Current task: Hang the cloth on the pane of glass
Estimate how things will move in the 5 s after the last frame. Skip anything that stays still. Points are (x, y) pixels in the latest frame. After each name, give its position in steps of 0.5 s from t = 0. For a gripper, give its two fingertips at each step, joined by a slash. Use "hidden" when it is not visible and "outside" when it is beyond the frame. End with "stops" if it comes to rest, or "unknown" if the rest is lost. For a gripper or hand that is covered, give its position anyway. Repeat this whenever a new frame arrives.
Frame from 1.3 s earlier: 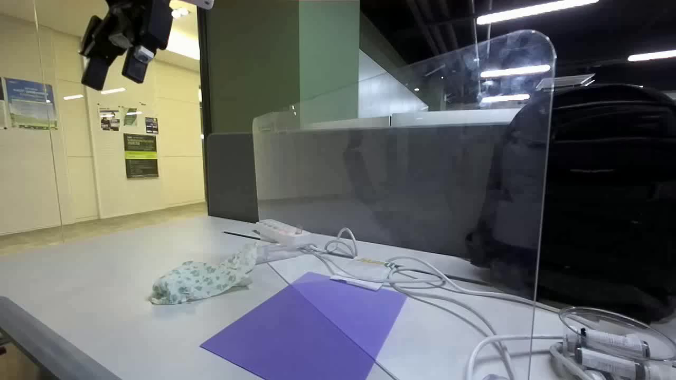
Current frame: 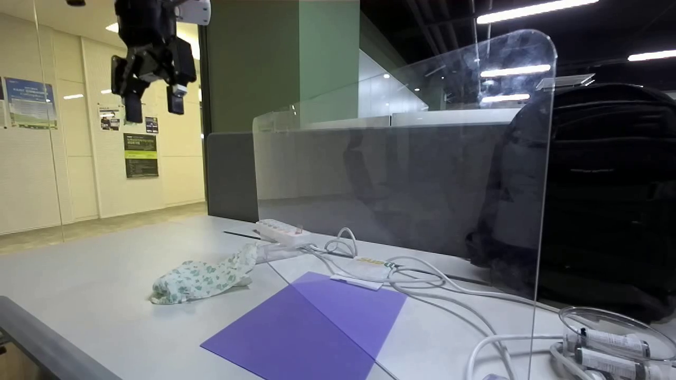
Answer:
green floral cloth: (204, 279) (204, 279) (204, 279) (204, 279) (204, 279) (204, 279) (203, 277) (200, 262) (196, 247) (192, 218) (191, 178)
gripper: (176, 115)/(137, 123) (197, 169)/(162, 174) (195, 189)/(162, 191) (199, 223)/(167, 220) (200, 259)/(170, 252) (192, 270)/(159, 263) (186, 283)/(164, 278) (177, 281)/(172, 280) (184, 249)/(183, 248) (189, 178)/(189, 179) (189, 134)/(189, 134)

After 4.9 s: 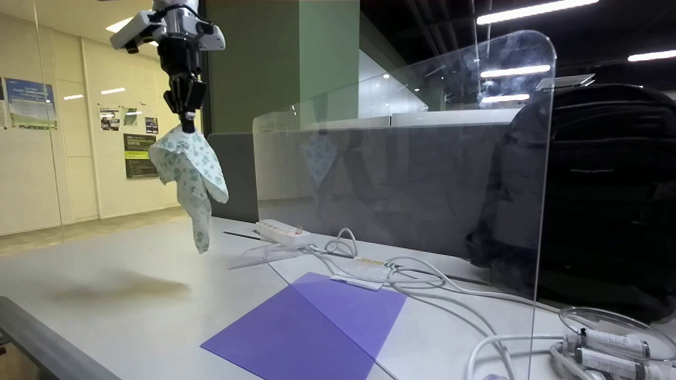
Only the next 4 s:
green floral cloth: (190, 176) (210, 171) (239, 127) (259, 100) (275, 94) (278, 94) (277, 116) (275, 143) (274, 171)
gripper: (189, 133)/(189, 133) (205, 133)/(205, 133) (244, 72)/(244, 73) (279, 47)/(279, 47) (294, 54)/(294, 55) (288, 49)/(288, 49) (286, 60)/(286, 60) (287, 75)/(286, 76) (290, 79)/(279, 84)

